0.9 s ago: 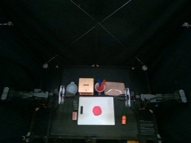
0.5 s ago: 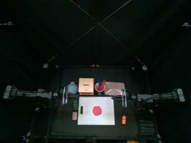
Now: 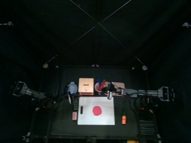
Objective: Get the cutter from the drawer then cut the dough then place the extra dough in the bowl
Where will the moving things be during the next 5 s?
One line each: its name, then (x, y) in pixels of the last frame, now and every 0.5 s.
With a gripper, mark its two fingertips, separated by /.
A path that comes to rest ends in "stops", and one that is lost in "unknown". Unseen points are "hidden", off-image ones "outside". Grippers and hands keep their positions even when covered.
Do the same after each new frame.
robot's left gripper: (81, 96)/(81, 96) (89, 99)/(89, 99) (86, 97)/(86, 97) (85, 96)/(87, 97) (84, 95)/(87, 95) (84, 93)/(88, 93) (85, 93)/(87, 92) (85, 93)/(87, 93) (85, 95)/(87, 95) (84, 96)/(87, 96) (84, 96)/(87, 97)
robot's right gripper: (98, 89)/(98, 89) (86, 87)/(86, 87) (84, 90)/(84, 89) stops

